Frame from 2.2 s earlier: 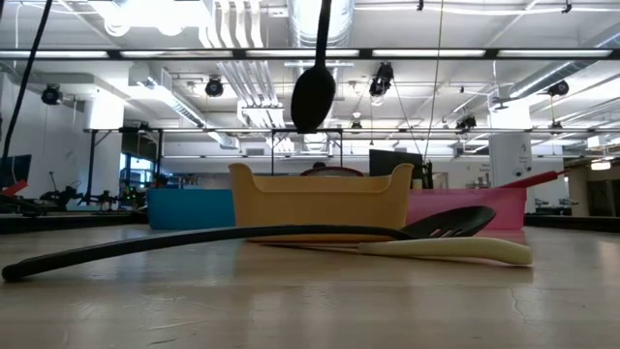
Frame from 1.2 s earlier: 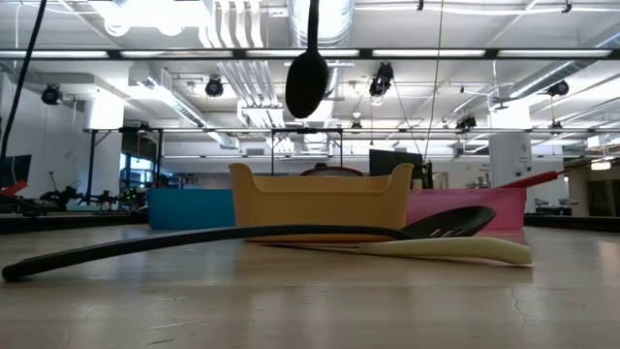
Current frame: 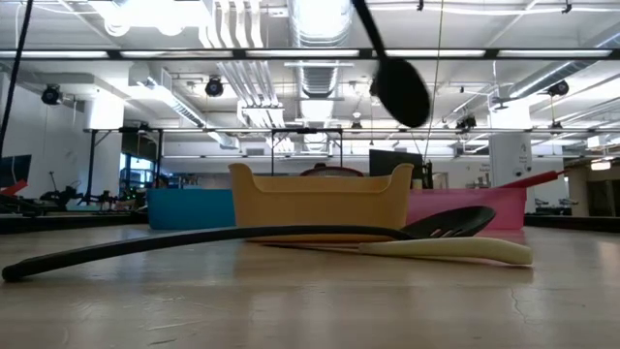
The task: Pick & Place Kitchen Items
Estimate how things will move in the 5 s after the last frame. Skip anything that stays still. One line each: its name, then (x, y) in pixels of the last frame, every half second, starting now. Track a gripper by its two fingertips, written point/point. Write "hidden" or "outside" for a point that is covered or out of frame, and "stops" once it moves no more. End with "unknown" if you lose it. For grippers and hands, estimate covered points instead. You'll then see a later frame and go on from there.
black solid serving spoon: (383, 53) (445, 59) (469, 48) (437, 40) (405, 32) (398, 25) (402, 21) (398, 19) (376, 16) (354, 12) (346, 9)

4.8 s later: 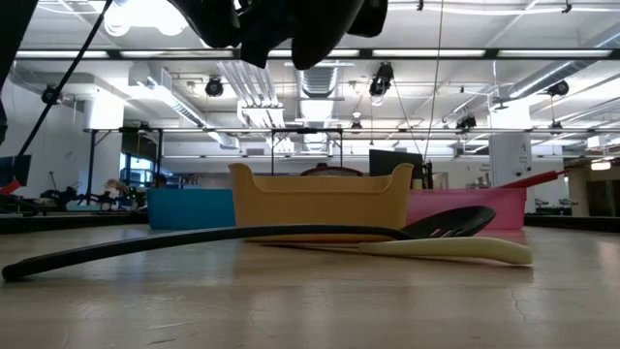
black solid serving spoon: (341, 10) (352, 8) (366, 8) (400, 21) (392, 24) (390, 30) (383, 32) (375, 35) (345, 53) (332, 55) (339, 41)
robot's left gripper: outside outside outside (356, 72)/(337, 57) (380, 17)/(371, 8) (381, 1)/outside outside (391, 11)/(390, 7) (366, 45)/(366, 45) (317, 84)/(317, 86) (286, 51)/(286, 53)

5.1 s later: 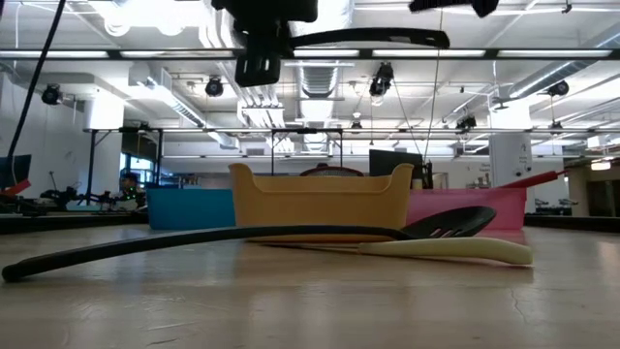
black solid serving spoon: (341, 39) (343, 29) (344, 29) (336, 26) (352, 40) (401, 74) (446, 99) (465, 129) (464, 154) (470, 171) (482, 183)
robot's left gripper: (289, 49)/(289, 52) (292, 45)/(292, 47) (294, 43)/(294, 45) (293, 43)/(293, 51) (291, 19)/(291, 47) (279, 7)/(281, 34) outside/(250, 15) outside/(238, 17) (236, 0)/(241, 18) (240, 2)/(245, 19) (241, 3)/(245, 20)
robot's right gripper: outside/(410, 5) (397, 3)/(403, 28) (392, 40)/(399, 55) (396, 38)/(398, 43) (410, 44)/(412, 50) (458, 72)/(461, 73) (520, 85)/(522, 85) (537, 102)/(539, 102) (522, 135)/(524, 134) (526, 163)/(527, 162) (532, 173)/(537, 170)

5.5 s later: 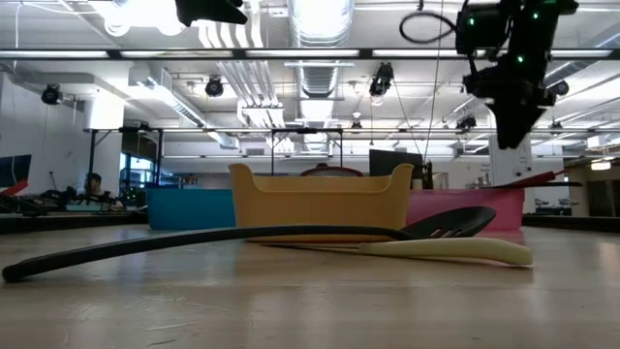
orange spatula with clear handle: hidden hidden hidden hidden hidden hidden hidden hidden hidden (83, 159) (138, 81)
robot's left gripper: (241, 3)/(245, 20) (239, 13)/(242, 31) (203, 71)/(195, 88) (120, 122)/(95, 133) outside outside outside outside outside (55, 171)/(55, 171) (148, 15)/(148, 15)
robot's right gripper: (504, 150)/(514, 149) (454, 70)/(459, 76) (442, 14)/(442, 16) (437, 17)/(437, 18) stops

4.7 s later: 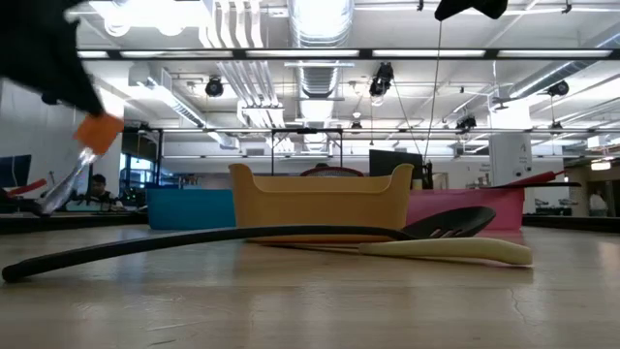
orange spatula with clear handle: (83, 159) (174, 29) (241, 26) (305, 27) (336, 26) (341, 23) (343, 21) (350, 18) (347, 33) (321, 85) (309, 134)
robot's left gripper: (99, 117)/(99, 117) outside outside outside outside outside outside outside (264, 29)/(267, 35) (239, 55)/(243, 62) (216, 63)/(221, 72)
robot's right gripper: (437, 17)/(437, 18) (437, 17)/(437, 18) outside outside (399, 12)/(399, 13) (385, 22)/(384, 32) (332, 42)/(338, 46) (335, 51)/(335, 51) (362, 69)/(362, 69) (350, 120)/(350, 120) (348, 172)/(348, 172)

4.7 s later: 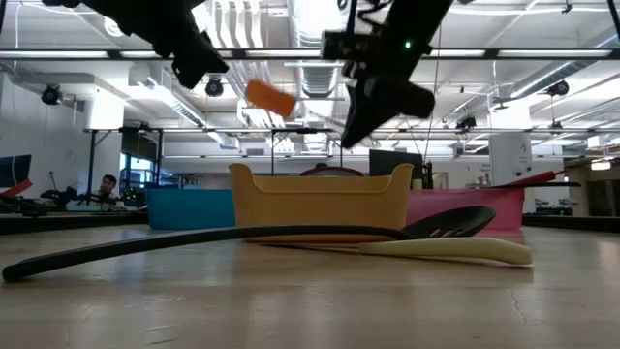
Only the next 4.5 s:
orange spatula with clear handle: (308, 112) (309, 149) hidden hidden hidden hidden hidden hidden hidden hidden
robot's left gripper: (221, 59)/(227, 67) (216, 62)/(221, 71) (216, 62)/(221, 71) (216, 62)/(222, 71) (220, 63)/(225, 72) (231, 67)/(235, 75) (246, 72)/(247, 77) (226, 117)/(217, 121) (275, 161)/(267, 168) (297, 181)/(296, 185)
robot's right gripper: (345, 144)/(345, 144) (353, 181)/(353, 181) (357, 215)/(356, 215) (358, 235)/(357, 234) (359, 223)/(354, 218) (344, 187)/(338, 182) (358, 110)/(354, 110) (393, 11)/(394, 15) outside/(405, 1) (411, 19)/(411, 20)

